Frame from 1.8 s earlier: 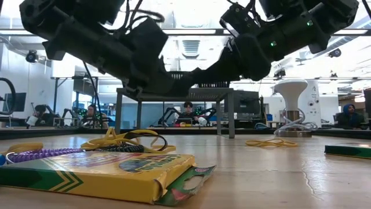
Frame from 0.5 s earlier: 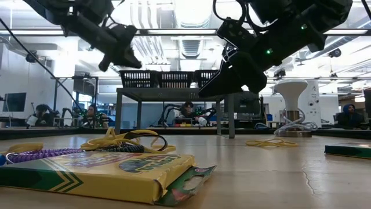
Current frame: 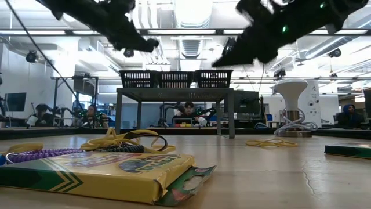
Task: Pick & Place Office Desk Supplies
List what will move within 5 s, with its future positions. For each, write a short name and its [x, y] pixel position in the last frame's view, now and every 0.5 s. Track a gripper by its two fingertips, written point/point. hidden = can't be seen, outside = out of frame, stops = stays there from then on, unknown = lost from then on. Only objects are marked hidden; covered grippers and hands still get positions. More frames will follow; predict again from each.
black strap loop: [152, 44] [177, 33] [180, 35] [180, 34] [205, 52] [208, 64] hidden hidden hidden hidden hidden
robot's left gripper: [152, 50]/[152, 50] [178, 45]/[178, 45] [179, 47]/[179, 47] [178, 50]/[178, 50] [175, 60]/[178, 60] stops
robot's right gripper: [212, 68]/[214, 66] [204, 5]/[201, 17] [183, 22]/[186, 33] [180, 30]/[180, 31] [204, 48]/[204, 48] [206, 60]/[208, 60] [206, 58]/[211, 58] [220, 26]/[222, 29] [260, 32]/[252, 36] [280, 64]/[270, 68] [281, 123]/[268, 122]

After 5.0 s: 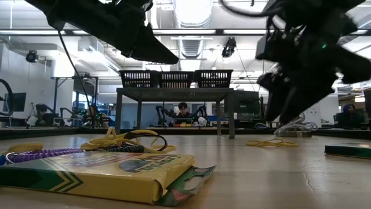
yellow rubber band: [271, 143] [271, 143] [231, 103] [208, 59] [212, 54] [209, 67] hidden hidden hidden hidden hidden
Crayola crayon box: [364, 151] [364, 151] [364, 151] [364, 151] [364, 151] [364, 151] [364, 151] [364, 151] [335, 151] [262, 150] [214, 145]
robot's left gripper: [175, 62]/[177, 61] [174, 63]/[177, 62] [174, 62]/[176, 61] [172, 63]/[174, 62] [172, 63]/[174, 62] [172, 63]/[174, 62] [172, 63]/[174, 62] [202, 55]/[201, 51] [233, 82]/[233, 83] [219, 97]/[219, 98] [192, 128]/[193, 128]
robot's right gripper: [281, 123]/[268, 122] [272, 147]/[265, 145] [210, 90]/[210, 90] [198, 40]/[198, 40] [219, 48]/[220, 49] [210, 61]/[210, 61] [209, 51]/[212, 54] [310, 39]/[292, 52] outside [270, 102]/[267, 101] [268, 156]/[263, 156]

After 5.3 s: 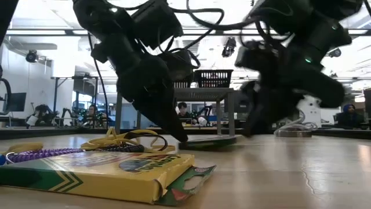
Crayola crayon box: [209, 142] [209, 146] [213, 146] [215, 145] [208, 134] [203, 145] [202, 148] [203, 148] [205, 148] [201, 136] [198, 119]
yellow rubber band: [146, 143] [146, 143] [146, 143] [146, 143] [145, 143] [141, 143] stops
robot's left gripper: [184, 143]/[183, 143] [190, 120]/[189, 118] [192, 143]/[192, 143] [196, 152]/[196, 152] [199, 137]/[199, 137] [200, 98]/[200, 98] [178, 127]/[178, 127] [169, 158]/[169, 158] [179, 161]/[179, 161] [188, 154]/[188, 154] [199, 143]/[199, 143]
robot's right gripper: [249, 137]/[247, 136] [234, 112]/[232, 115] [221, 129]/[220, 141] [229, 122]/[225, 139] [232, 108]/[226, 129] [233, 93]/[223, 114] [245, 122]/[240, 137] [238, 137]/[237, 151] [228, 124]/[227, 141] [220, 105]/[218, 126] [207, 67]/[202, 92]

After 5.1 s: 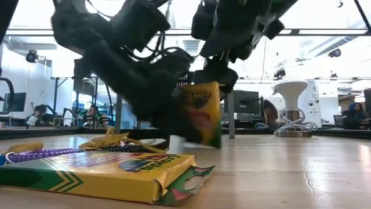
Crayola crayon box: [198, 115] [223, 126] [248, 138] [242, 125] [193, 53] [180, 50] [179, 69] [177, 74] hidden hidden hidden
robot's left gripper: [201, 139]/[201, 139] [198, 136]/[198, 136] [196, 138]/[196, 138] [181, 119]/[181, 119] [145, 94]/[145, 94] [144, 89]/[144, 89] [144, 91]/[144, 91] [145, 92]/[145, 92] [145, 93]/[145, 93] [143, 97]/[143, 97] [102, 112]/[103, 109]
robot's right gripper: [208, 60]/[201, 87] [218, 88]/[208, 99] [273, 138]/[259, 126] [265, 140]/[263, 138] [197, 28]/[197, 28] [181, 27]/[181, 27] [180, 55]/[180, 55] [179, 60]/[179, 60] [182, 53]/[185, 51] [193, 29]/[193, 29] [218, 60]/[217, 59]

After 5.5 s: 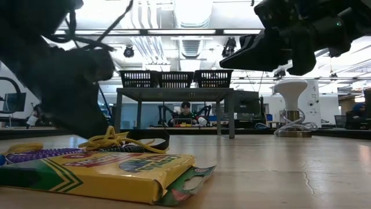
yellow rubber band: [106, 139] [109, 125] [108, 120] [106, 123] [103, 125] [109, 131] [117, 139] [122, 143] stops
yellow rubber band: [140, 145] [140, 145] [142, 145] [147, 146] [151, 147] stops
dark hair tie: hidden [109, 106] [107, 102] [104, 95] [101, 89] [114, 77] [131, 63] [141, 55] hidden hidden hidden
robot's left gripper: [110, 147]/[113, 144] [112, 132]/[112, 133] [136, 57]/[136, 57] [131, 54]/[130, 55] [119, 75]/[118, 75] [115, 79]/[114, 80] [138, 32]/[138, 32] [140, 68]/[141, 68] [135, 75]/[140, 74] [146, 47]/[148, 43] [130, 53]/[125, 48]
robot's right gripper: [222, 65]/[220, 65] [220, 63]/[218, 63] [222, 68]/[220, 68] stops

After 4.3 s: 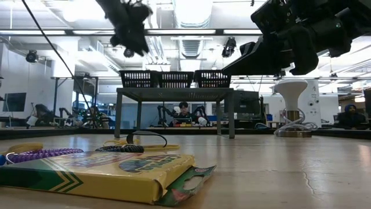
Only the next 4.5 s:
black strap loop: [147, 140] [147, 140] [147, 140] [147, 140] [154, 126] [168, 103] [177, 84] stops
robot's left gripper: [143, 56]/[147, 52] [137, 43]/[135, 39] [130, 80]/[124, 76] [147, 116]/[142, 123] [148, 138]/[146, 141] [180, 99]/[180, 99] [189, 88]/[189, 88] [188, 90]/[188, 90] stops
robot's right gripper: [223, 73]/[222, 73] [223, 71]/[222, 71] [222, 70]/[221, 70] [222, 70]/[221, 70] [223, 70]/[221, 70] [225, 67]/[224, 68] [213, 81]/[204, 76] [193, 96]/[186, 77] [191, 103]/[187, 90] [192, 91]/[189, 78]

